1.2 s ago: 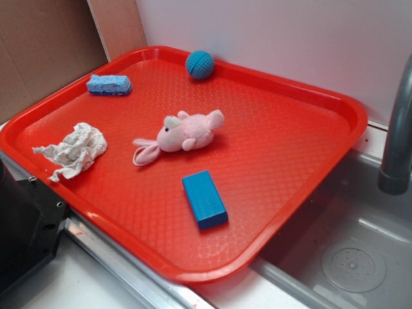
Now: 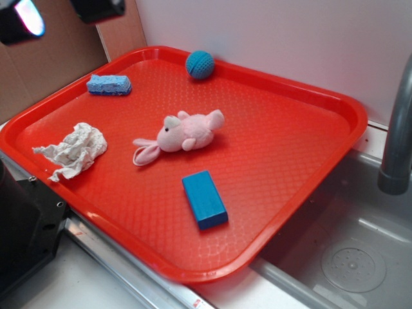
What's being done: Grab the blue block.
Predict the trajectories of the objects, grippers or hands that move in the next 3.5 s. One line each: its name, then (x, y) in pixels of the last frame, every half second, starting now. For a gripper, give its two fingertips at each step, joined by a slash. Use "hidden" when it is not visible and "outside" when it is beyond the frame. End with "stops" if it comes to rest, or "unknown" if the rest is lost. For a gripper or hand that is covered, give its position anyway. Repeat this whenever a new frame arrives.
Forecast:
blue rectangular block: (205, 200) (205, 200) (205, 200) (196, 189) (182, 171) (168, 153) (127, 75) (89, 1)
robot's right gripper: (43, 42)/(106, 25) (109, 109)/(177, 88) (146, 170)/(211, 152) (167, 206)/(226, 191) (180, 215)/(222, 203) (163, 179)/(204, 168) (130, 66)/(170, 60) outside

